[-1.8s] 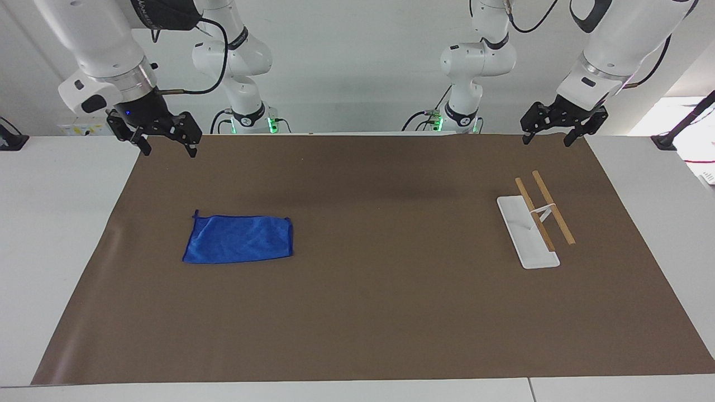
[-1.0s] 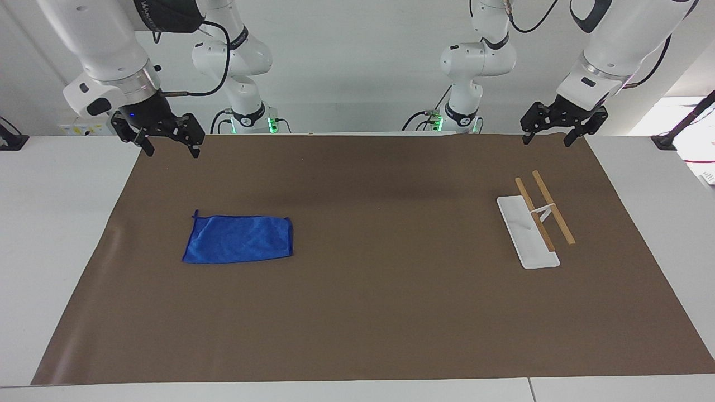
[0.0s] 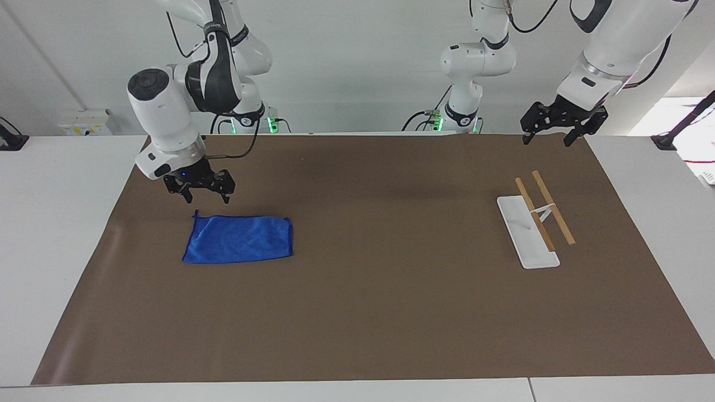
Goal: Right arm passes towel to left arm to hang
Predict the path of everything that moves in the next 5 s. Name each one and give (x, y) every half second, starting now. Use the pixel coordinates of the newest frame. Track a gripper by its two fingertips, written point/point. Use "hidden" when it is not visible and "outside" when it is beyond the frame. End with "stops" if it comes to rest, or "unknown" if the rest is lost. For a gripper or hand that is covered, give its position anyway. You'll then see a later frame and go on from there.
blue towel: (238, 239) (238, 239) (238, 239) (239, 240) (243, 239) (243, 228) (275, 210) (346, 198) (392, 185) (428, 179) (438, 176)
robot's left gripper: (527, 141)/(566, 143) (527, 141)/(566, 143) (527, 141)/(566, 143) (527, 141)/(566, 143) (527, 141)/(566, 143) (527, 141)/(566, 143) (527, 141)/(566, 143) (527, 141)/(566, 143) (520, 143)/(557, 144) (495, 162)/(516, 150) (482, 185)/(476, 160)
robot's right gripper: (191, 201)/(226, 201) (203, 224)/(234, 222) (201, 235)/(231, 233) (206, 237)/(232, 235) (220, 233)/(222, 233) (223, 212)/(225, 212) (275, 193)/(277, 193) (346, 185)/(348, 185) (387, 171)/(388, 172) (429, 161)/(429, 162) (436, 159)/(436, 160)

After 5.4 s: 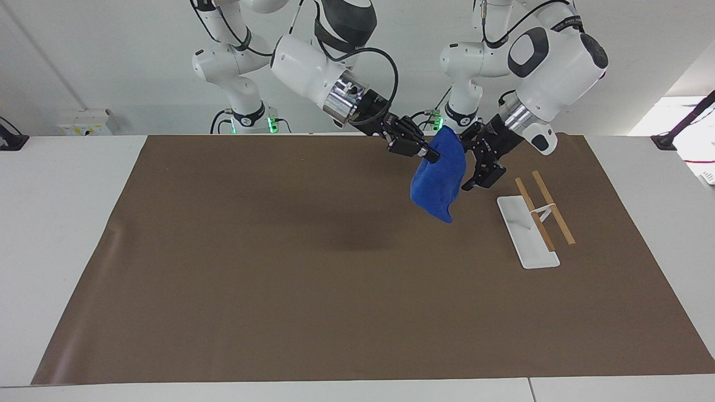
blue towel: (438, 175) (439, 175) (439, 176) (442, 175) (458, 189) (483, 215) (497, 212) (529, 217) (558, 219) stops
robot's left gripper: (466, 188)/(456, 159) (467, 196)/(452, 169) (465, 196)/(452, 172) (464, 190)/(463, 189) (472, 189)/(471, 188) (501, 192)/(500, 191) (516, 191)/(516, 190) (565, 194)/(565, 193) (605, 195)/(604, 194) (601, 197)/(600, 196) (592, 193)/(592, 192)
robot's right gripper: (438, 158)/(437, 159) (439, 157)/(438, 158) (439, 158)/(438, 159) (438, 158)/(438, 159) (434, 159)/(433, 165) (368, 204)/(380, 204) (301, 225)/(326, 220) (239, 216)/(275, 213) (182, 171)/(220, 174) (154, 147)/(192, 154) (154, 146)/(194, 150)

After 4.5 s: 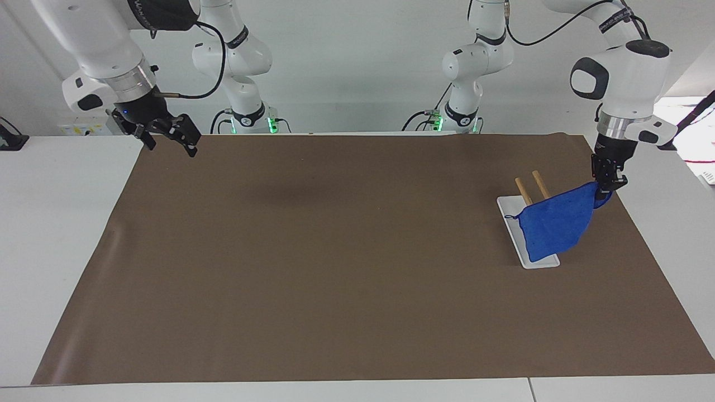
blue towel: (557, 221) (553, 220) (548, 221) (543, 224) stops
robot's left gripper: (601, 197)/(600, 196) (592, 193)/(592, 192) (583, 193)/(582, 191) (588, 201)/(583, 187) (570, 198)/(580, 179) (531, 183)/(560, 172) (541, 160)/(576, 155) (541, 149)/(577, 148) stops

